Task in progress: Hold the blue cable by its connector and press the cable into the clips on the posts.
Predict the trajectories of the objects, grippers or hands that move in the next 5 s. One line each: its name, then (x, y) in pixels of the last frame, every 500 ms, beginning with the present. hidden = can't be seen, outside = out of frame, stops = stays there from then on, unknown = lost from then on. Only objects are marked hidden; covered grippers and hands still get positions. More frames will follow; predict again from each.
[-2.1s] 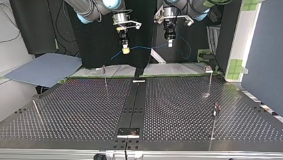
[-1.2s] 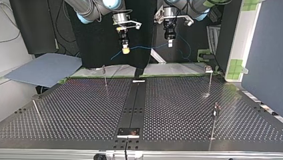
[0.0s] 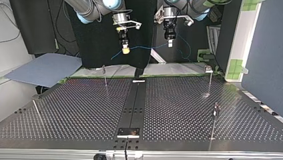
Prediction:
robot's left gripper: (170, 46) (170, 46) (170, 46) (170, 46) (170, 46) (170, 46) (169, 44) (168, 39) (169, 36) (169, 36) (173, 42)
robot's right gripper: (126, 51) (126, 51) (126, 51) (126, 51) (126, 51) (126, 51) (126, 51) (126, 51) (132, 49) (134, 44) (132, 48)

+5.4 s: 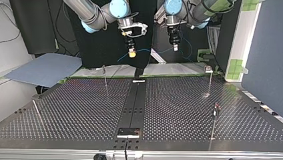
blue cable: (162, 52) (164, 62) (167, 72) (173, 81) (187, 88) (198, 92) (197, 93) (195, 95) (194, 96) (195, 101) (194, 101)
robot's left gripper: (176, 50) (179, 62) (189, 75) (205, 93) (226, 101) (251, 100) (245, 96) (235, 97) (235, 104) (235, 110) (232, 110)
robot's right gripper: (133, 53) (133, 65) (128, 72) (135, 75) (142, 80) (144, 89) (142, 91) (143, 92) (142, 94) (143, 96) (143, 97)

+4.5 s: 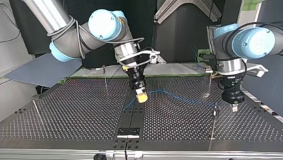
robot's left gripper: (235, 110) (232, 110) (233, 107) (235, 109) (231, 111) (236, 120) (238, 120) (239, 124) (240, 129) (238, 129) (238, 124)
robot's right gripper: (143, 96) (143, 97) (148, 94) (146, 94) (142, 97) (138, 100) (134, 103) (134, 107) (135, 112) stops

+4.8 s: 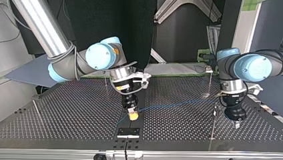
blue cable: (192, 102) (192, 103) (192, 107) (193, 110) (193, 111) (193, 111) (193, 111) (193, 111) (193, 110) (193, 110) (181, 98)
robot's left gripper: (237, 127) (234, 122) (236, 114) (226, 102) (223, 95) (218, 93) (221, 95) (220, 95) (221, 94) stops
robot's right gripper: (135, 113) (135, 113) (134, 114) (135, 113) (136, 112) (136, 112) (136, 112) (137, 111) (137, 111) (138, 111) (140, 104)

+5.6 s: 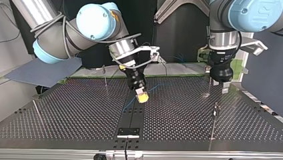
blue cable: (163, 80) (163, 77) (163, 75) (161, 76) (161, 77) (160, 77) (160, 77) (159, 78) (158, 79) (156, 80) (155, 81)
robot's left gripper: (221, 88) (214, 83) (206, 82) (198, 83) (189, 85) (186, 89) (179, 88) (177, 88) (175, 87) (171, 86) (168, 85)
robot's right gripper: (143, 95) (144, 89) (143, 86) (141, 88) (140, 89) (139, 89) (139, 89) (138, 89) (136, 90) (134, 91) (133, 92)

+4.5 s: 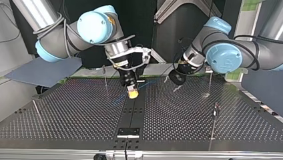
blue cable: (156, 80) (155, 81) (155, 81) (156, 81) (156, 81) (156, 81) (157, 83) (158, 84) (160, 88) (163, 91) (165, 90)
robot's left gripper: (171, 86) (168, 85) (161, 82) (157, 83) (156, 88) (154, 90) (153, 90) (155, 91) (159, 94) (169, 98) (178, 94)

